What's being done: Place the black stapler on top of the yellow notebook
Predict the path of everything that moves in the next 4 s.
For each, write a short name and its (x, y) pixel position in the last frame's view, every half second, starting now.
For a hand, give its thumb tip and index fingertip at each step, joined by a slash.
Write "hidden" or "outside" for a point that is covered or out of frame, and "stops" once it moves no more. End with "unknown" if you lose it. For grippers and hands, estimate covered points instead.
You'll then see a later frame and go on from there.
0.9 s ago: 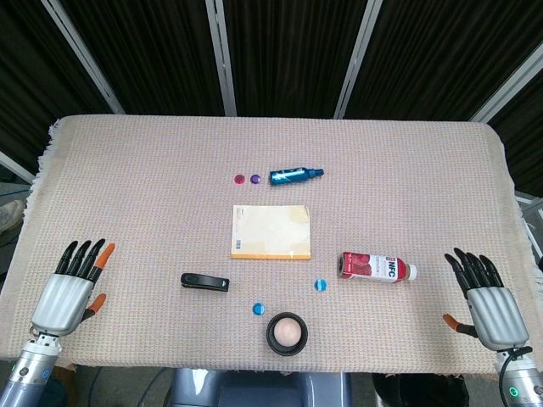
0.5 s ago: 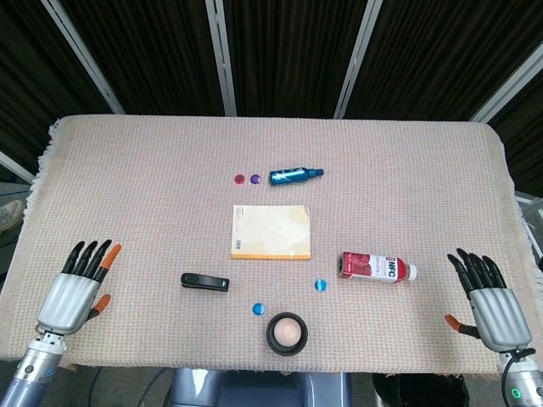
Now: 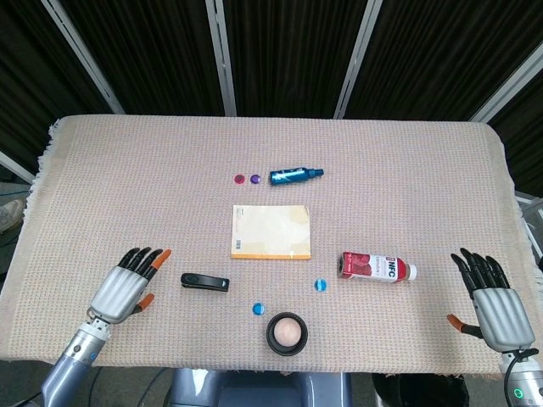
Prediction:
black stapler: (204, 282) (204, 282) (208, 281) (211, 271) (235, 238) (260, 232) (266, 239) stops
left robot hand: (152, 295)/(170, 250) (187, 293)/(206, 257) (201, 289)/(211, 263) (211, 278)/(215, 257) (236, 245)/(238, 223) (261, 238)/(265, 217) (265, 246)/(278, 215) (238, 255)/(257, 208) (160, 269)/(174, 220)
right robot hand: (448, 315)/(451, 254) (452, 314)/(459, 252) (454, 312)/(461, 250) (454, 311)/(461, 248) (455, 306)/(464, 244) (459, 309)/(469, 246) stops

